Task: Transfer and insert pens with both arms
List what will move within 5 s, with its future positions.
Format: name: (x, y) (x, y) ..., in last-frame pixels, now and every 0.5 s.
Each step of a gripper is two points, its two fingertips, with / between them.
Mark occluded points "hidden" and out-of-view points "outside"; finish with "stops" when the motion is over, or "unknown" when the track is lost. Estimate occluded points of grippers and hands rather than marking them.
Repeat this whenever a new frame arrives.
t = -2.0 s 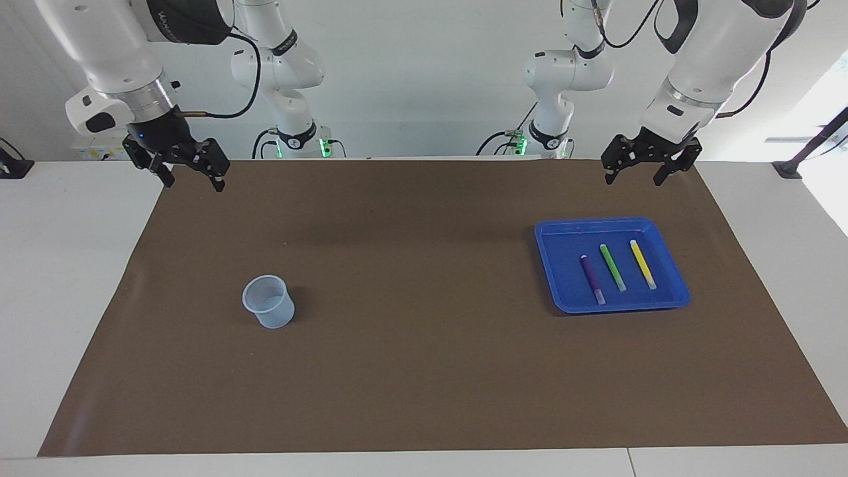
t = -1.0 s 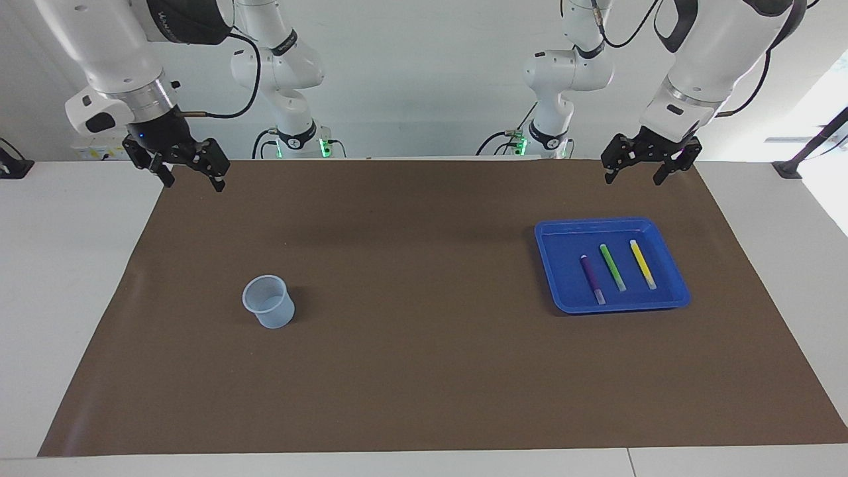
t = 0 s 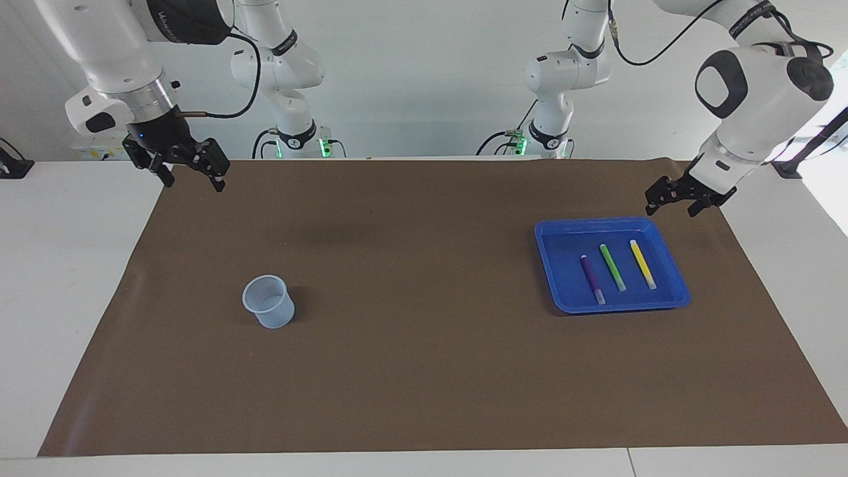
yellow pen: (643, 264) (643, 264) (643, 264) (643, 264) (643, 264) (646, 259) (645, 248) (601, 229) (475, 192) (429, 189) (413, 188)
robot's left gripper: (650, 212)/(689, 213) (644, 256)/(679, 258) (636, 265)/(665, 266) (633, 270)/(659, 271) (640, 273)/(650, 273) (642, 273)/(648, 273) (644, 253)/(650, 252) (566, 220)/(568, 216) (479, 201)/(480, 196) (429, 198)/(429, 193) (415, 197)/(414, 191)
robot's right gripper: (172, 184)/(219, 188) (172, 184)/(219, 188) (172, 184)/(219, 188) (172, 184)/(219, 188) (172, 184)/(220, 189) (173, 184)/(220, 189) (199, 185)/(247, 186) (229, 184)/(272, 180) (295, 180)/(330, 179) (358, 186)/(393, 184) (382, 185)/(420, 181)

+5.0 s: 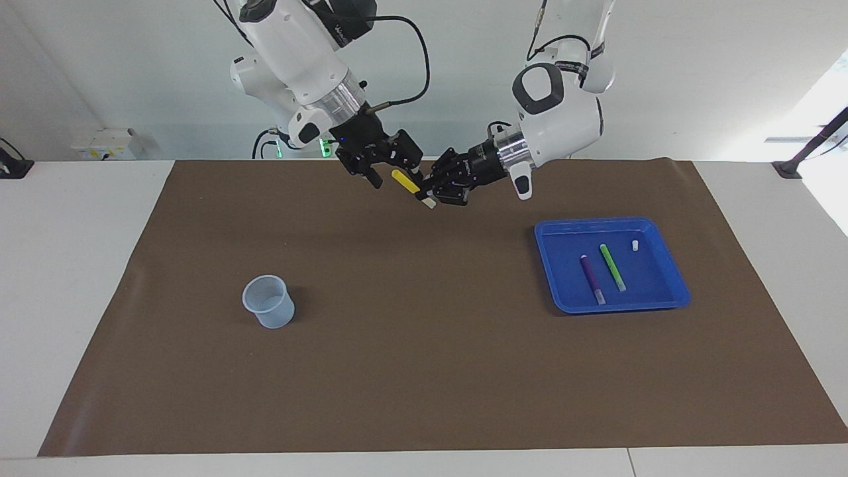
yellow pen: (413, 188) (413, 189) (412, 190) (409, 192) (338, 214) (259, 247) (256, 278) (259, 289) stops
robot's left gripper: (415, 197)/(414, 191) (416, 199)/(415, 193) (417, 200)/(416, 194) (416, 210)/(411, 190) (452, 228)/(446, 198) (515, 237)/(521, 211) (589, 241)/(607, 223) (621, 246)/(653, 236) (607, 271)/(640, 264) (599, 276)/(628, 272) (605, 276)/(626, 273)
robot's right gripper: (382, 185)/(419, 182) (392, 185)/(419, 183) (399, 188)/(406, 187) (388, 188)/(395, 188) (330, 209)/(337, 208) (242, 248)/(250, 246) (241, 282)/(249, 280) (246, 287)/(253, 284) (245, 287)/(259, 283) (220, 285)/(265, 273) (189, 245)/(239, 242)

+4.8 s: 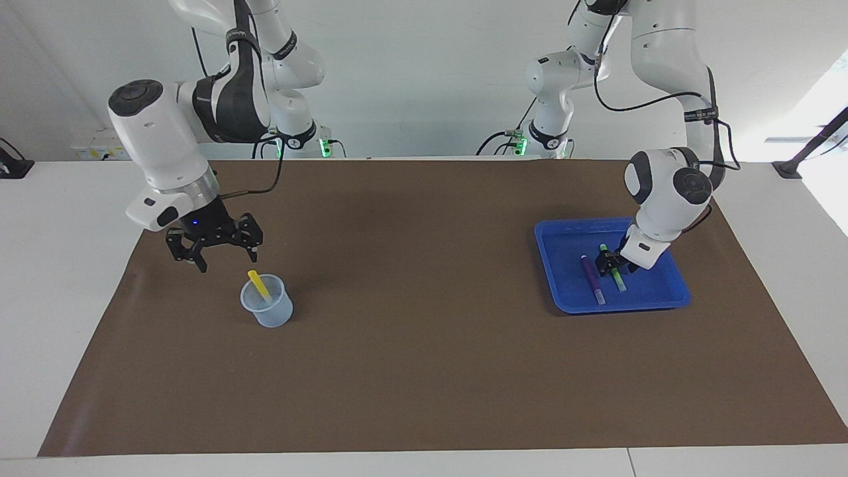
green pen: (612, 268) (613, 268) (617, 265) (616, 257) (572, 240) (502, 222) (429, 205) (400, 202) stops
robot's left gripper: (603, 276)/(629, 272) (611, 276)/(617, 275) (612, 276)/(618, 275) (622, 268)/(628, 266) (583, 251)/(586, 248) (498, 228)/(499, 222) (425, 218)/(424, 212) (399, 211)/(398, 205) stops
robot's right gripper: (202, 265)/(250, 257) (182, 216)/(233, 215) (183, 188)/(233, 190) (185, 187)/(235, 189) (193, 188)/(242, 188) (186, 185)/(235, 187) (225, 190)/(272, 188) (311, 181)/(354, 178) (345, 199)/(387, 194) (359, 200)/(399, 195) (374, 201)/(397, 198)

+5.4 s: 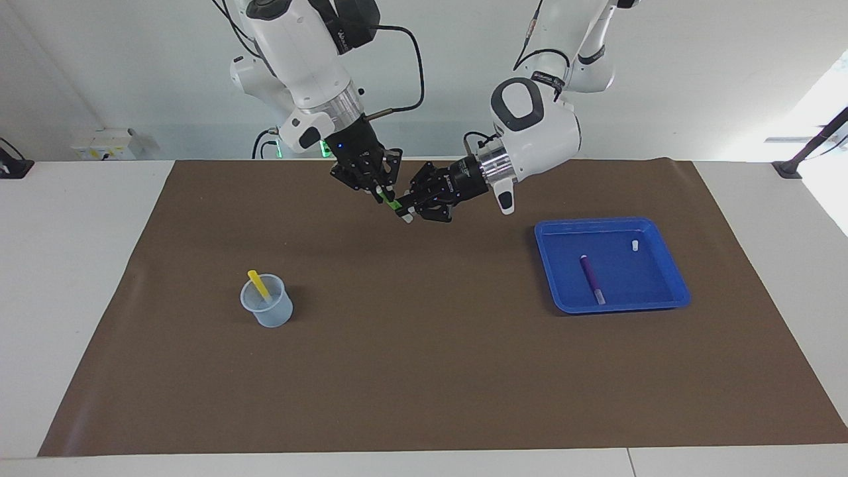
green pen: (394, 203) (381, 211) (336, 227) (285, 250) (255, 280) (247, 296) (246, 304) stops
robot's left gripper: (395, 214)/(394, 208) (394, 221)/(389, 206) (429, 243)/(420, 212) (499, 260)/(504, 233) (560, 263)/(584, 246) (589, 270)/(625, 266) (575, 277)/(609, 278) (573, 285)/(598, 286) (584, 287)/(591, 287) (586, 288)/(592, 288) (592, 276)/(598, 276)
robot's right gripper: (383, 200)/(391, 199) (379, 202)/(387, 201) (309, 232)/(318, 230) (248, 261)/(257, 258) (245, 281)/(253, 278) (233, 293)/(241, 290) (235, 298)/(244, 295) (234, 297)/(244, 294) (212, 298)/(255, 287) (198, 276)/(245, 269) (189, 223)/(238, 221)

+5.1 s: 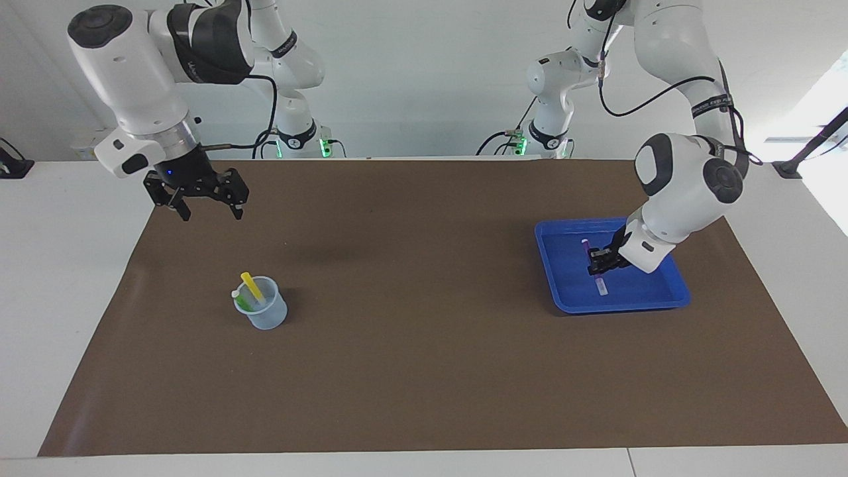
purple pen: (595, 266) (536, 243) (482, 234) (429, 224) (378, 215) (376, 215) (376, 214) (374, 214) (358, 220) (308, 237) (265, 267)
robot's left gripper: (591, 273)/(597, 273) (535, 251)/(537, 247) (459, 243)/(459, 237) (394, 230)/(393, 224) (375, 223)/(374, 217) (376, 224)/(374, 218) (374, 223)/(372, 217) (373, 222)/(371, 216) (378, 232)/(369, 210) (409, 252)/(397, 224) (478, 267)/(484, 242)
robot's right gripper: (189, 216)/(238, 215) (184, 190)/(234, 190) (185, 186)/(235, 185) (255, 179)/(297, 176) (311, 185)/(352, 181) (322, 208)/(364, 201) (346, 210)/(373, 204) (358, 209)/(366, 207) (348, 213)/(355, 211) (275, 235)/(284, 234) (235, 273)/(243, 270)

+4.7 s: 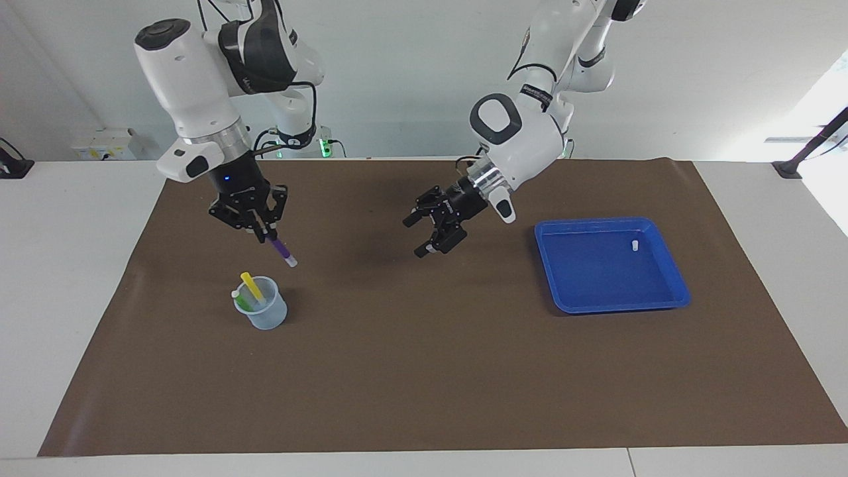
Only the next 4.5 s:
green pen: (249, 309) (249, 309) (249, 309) (252, 307) (251, 308) (254, 297) stops
purple pen: (278, 246) (254, 283) (263, 291) (265, 291) (260, 298) (254, 303) stops
robot's left gripper: (433, 264)/(426, 237) (501, 262)/(515, 239) (551, 250)/(583, 236) (599, 222)/(644, 219) (595, 196)/(640, 197) (614, 180)/(659, 183) (617, 176)/(664, 180) (612, 178)/(660, 182) (615, 178)/(662, 181) (621, 178)/(668, 180)
robot's right gripper: (245, 254)/(254, 252) (238, 283)/(247, 280) (257, 292)/(265, 289) (261, 296)/(268, 293) (250, 298)/(277, 289) (231, 292)/(276, 277) (203, 243)/(253, 234) (195, 204)/(246, 201) (196, 190)/(246, 190) (196, 191)/(246, 190)

